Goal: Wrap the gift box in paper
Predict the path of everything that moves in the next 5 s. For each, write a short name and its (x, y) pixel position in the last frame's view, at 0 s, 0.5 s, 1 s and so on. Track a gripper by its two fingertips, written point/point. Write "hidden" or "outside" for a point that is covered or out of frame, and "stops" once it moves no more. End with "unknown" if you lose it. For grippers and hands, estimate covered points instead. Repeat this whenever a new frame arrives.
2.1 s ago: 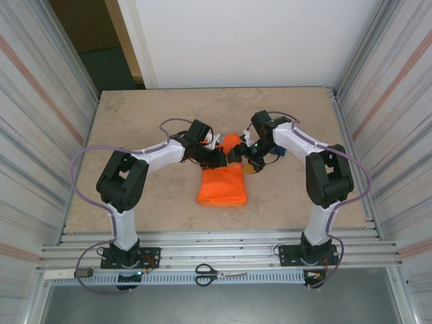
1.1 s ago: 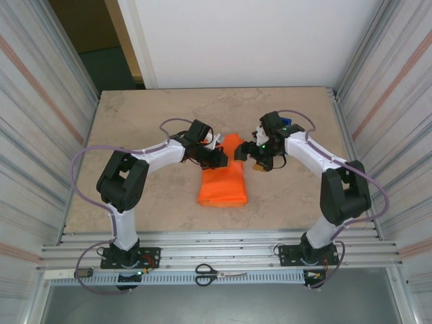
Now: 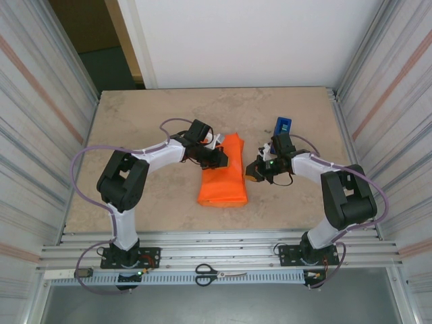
robot's left gripper: (228, 167)/(228, 167) (228, 167)/(228, 167) (228, 167)/(228, 167) (228, 167)/(228, 167) (228, 167)/(228, 167) (228, 167)/(228, 167) (228, 166)/(228, 166) (226, 162)/(227, 161) (204, 165)/(217, 162) (196, 171)/(212, 168) (202, 166)/(217, 163)
robot's right gripper: (243, 175)/(243, 175) (241, 168)/(241, 168) (245, 169)/(246, 169) (243, 174)/(244, 174) (243, 178)/(243, 178) (245, 170)/(246, 170) (245, 166)/(245, 166) (244, 166)/(253, 171) (236, 175)/(252, 179) (236, 186)/(250, 184) (236, 189)/(248, 187)

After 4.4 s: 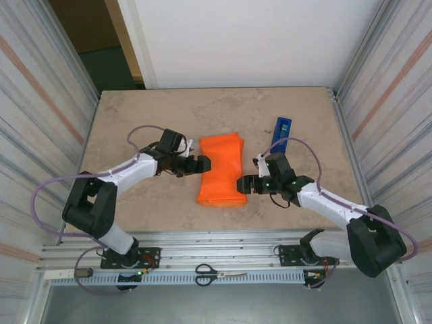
robot's left gripper: (195, 171)/(210, 168) (201, 167)/(216, 163) (203, 168)/(215, 165) stops
robot's right gripper: (237, 184)/(251, 183) (236, 189)/(248, 187) (237, 187)/(247, 185) (238, 189)/(245, 187) (238, 191)/(244, 190) (238, 192)/(244, 191) (236, 191)/(244, 190) (238, 192)/(242, 191) (240, 192)/(242, 192) (239, 195)/(245, 194) (242, 197)/(242, 197)

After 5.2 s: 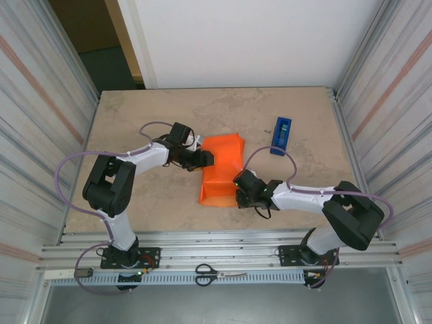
robot's left gripper: (205, 167)/(214, 164) (205, 167)/(214, 164) (204, 161)/(217, 158) (196, 166)/(210, 164) (200, 184)/(213, 187) (200, 186)/(209, 188) (199, 189)/(206, 191) (200, 189)/(205, 190) (201, 190)/(204, 190) stops
robot's right gripper: (240, 197)/(243, 197) (241, 196)/(252, 194) (240, 166)/(257, 171) (230, 167)/(247, 173) (229, 168)/(243, 173) stops

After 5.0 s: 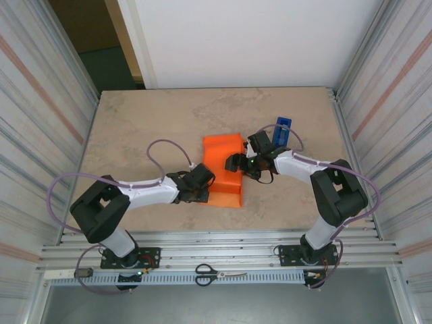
robot's left gripper: (200, 193)/(203, 193) (200, 195)/(202, 195) (200, 197)/(201, 197) (191, 185)/(207, 188) (184, 160)/(199, 157) (180, 158)/(195, 154) (190, 161)/(202, 156) (193, 163)/(205, 156) (187, 166)/(200, 159) (181, 159)/(195, 154) (184, 160)/(196, 155)
robot's right gripper: (227, 168)/(241, 173) (227, 168)/(241, 173) (227, 168)/(241, 173) (227, 168)/(243, 173) (226, 157)/(243, 163) (232, 155)/(249, 161) (231, 157)/(244, 165) (226, 156)/(240, 164) (223, 150)/(236, 158) (233, 154)/(247, 162) (234, 161)/(249, 167)

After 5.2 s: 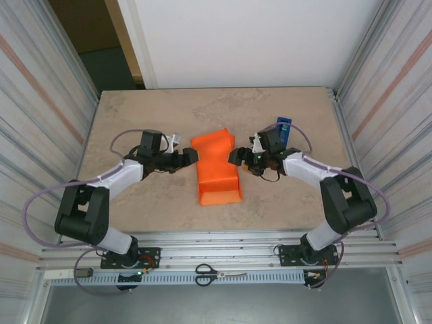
robot's left gripper: (188, 164)/(200, 158) (191, 167)/(202, 161) (188, 168)/(200, 162) (183, 174)/(196, 169) (177, 175)/(192, 169) (169, 171)/(186, 167) (181, 166)/(193, 162) (187, 174)/(201, 170) (191, 175)/(203, 170) stops
robot's right gripper: (229, 160)/(242, 167) (224, 156)/(233, 163) (233, 159)/(244, 160) (236, 188)/(246, 185) (233, 190)/(240, 188) (231, 187)/(242, 183) (245, 173)/(258, 175) (242, 186)/(243, 187) (240, 186)/(241, 186) (238, 185)/(238, 186) (235, 186)/(235, 186)

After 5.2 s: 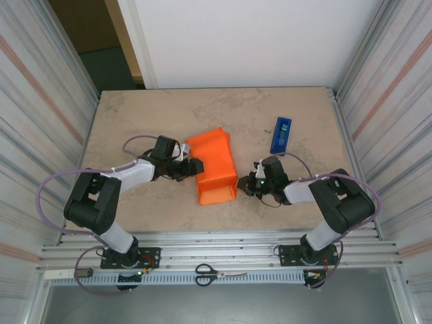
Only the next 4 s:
robot's right gripper: (235, 185)/(235, 185) (234, 183)/(234, 183) (232, 181)/(232, 181) (232, 181)/(232, 181) (229, 183)/(230, 183) (228, 183)/(228, 184) (229, 187)/(229, 187) (221, 194)/(221, 195) (235, 181)/(236, 181)

